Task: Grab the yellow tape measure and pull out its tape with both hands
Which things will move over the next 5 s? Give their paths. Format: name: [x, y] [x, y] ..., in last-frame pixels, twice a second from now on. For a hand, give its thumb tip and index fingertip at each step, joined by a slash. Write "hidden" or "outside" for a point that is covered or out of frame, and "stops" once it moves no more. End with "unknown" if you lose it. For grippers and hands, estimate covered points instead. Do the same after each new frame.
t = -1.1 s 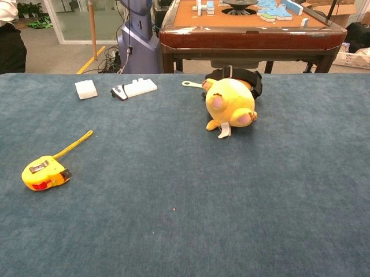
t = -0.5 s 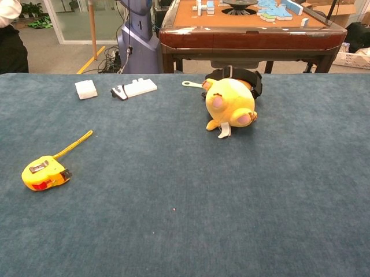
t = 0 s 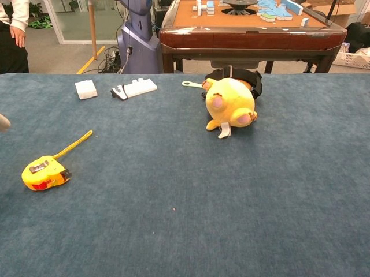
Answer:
yellow tape measure: [46, 173] [46, 173] [46, 173] [36, 177] [26, 182] [24, 183] [25, 183] [27, 182] [37, 165] [64, 133] [94, 107]
left robot hand: [0, 185]/[10, 125] [20, 189]/[62, 136] [29, 198]/[75, 153] [11, 205]/[56, 163] [3, 203]/[45, 162] [7, 200]/[42, 161] [11, 199]/[40, 164] [16, 200]/[38, 166] [28, 184]/[47, 149] [55, 152]/[72, 117] [87, 125]/[99, 90]

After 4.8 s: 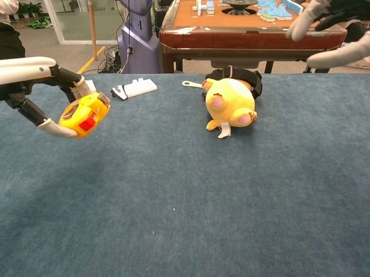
yellow tape measure: [85, 115] [109, 94] [121, 86] [125, 86] [128, 87] [125, 89] [124, 90] [119, 90] [114, 92] [101, 100] [87, 116]
left robot hand: [76, 134]/[90, 98] [102, 112]/[112, 77] [115, 106]/[122, 70] [120, 105]/[126, 70] [123, 106]/[129, 71] [120, 108]/[126, 72] [119, 108]/[126, 72] [112, 107]/[121, 72] [107, 109]/[115, 76] [94, 116]/[103, 84] [80, 132]/[89, 101]
right robot hand: [308, 62]/[295, 39] [227, 62]/[221, 44] [177, 70]/[177, 56] [156, 76]/[159, 63] [144, 77]/[149, 65] [142, 75]/[147, 62] [138, 81]/[143, 67] [143, 76]/[148, 67] [149, 69]/[154, 62] [172, 50]/[176, 45] [238, 12]/[240, 8]

